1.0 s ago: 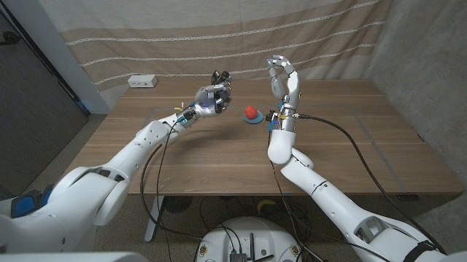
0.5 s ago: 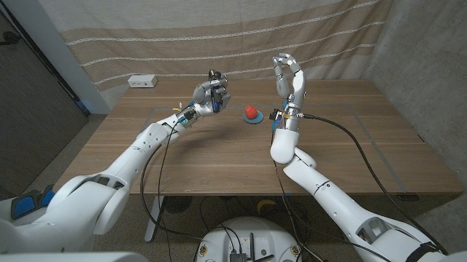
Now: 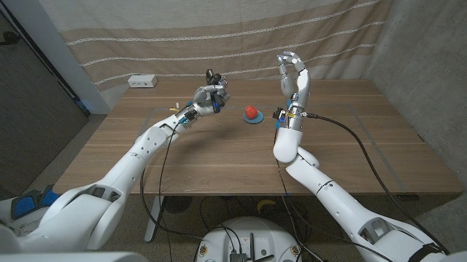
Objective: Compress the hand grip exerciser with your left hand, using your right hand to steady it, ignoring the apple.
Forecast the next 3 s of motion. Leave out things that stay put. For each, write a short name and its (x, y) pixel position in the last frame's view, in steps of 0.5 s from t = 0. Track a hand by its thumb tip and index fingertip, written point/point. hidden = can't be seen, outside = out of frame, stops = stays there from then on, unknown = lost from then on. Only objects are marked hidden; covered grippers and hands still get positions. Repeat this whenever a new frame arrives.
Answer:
black hand grip exerciser: (214, 86) (210, 86) (207, 87) (202, 87) (199, 86) (195, 86) (191, 85)
left robot hand: (222, 88)/(223, 77) (220, 89)/(219, 79) (217, 90)/(216, 82) (213, 90)/(210, 79) (210, 90)/(206, 78) (207, 90)/(202, 77) (203, 90)/(197, 77)
right robot hand: (279, 57)/(284, 56) (285, 59)/(286, 56) (290, 60)/(288, 57) (296, 64)/(292, 61) (298, 70)/(295, 66) (298, 76)/(295, 72) (297, 79)/(294, 76)

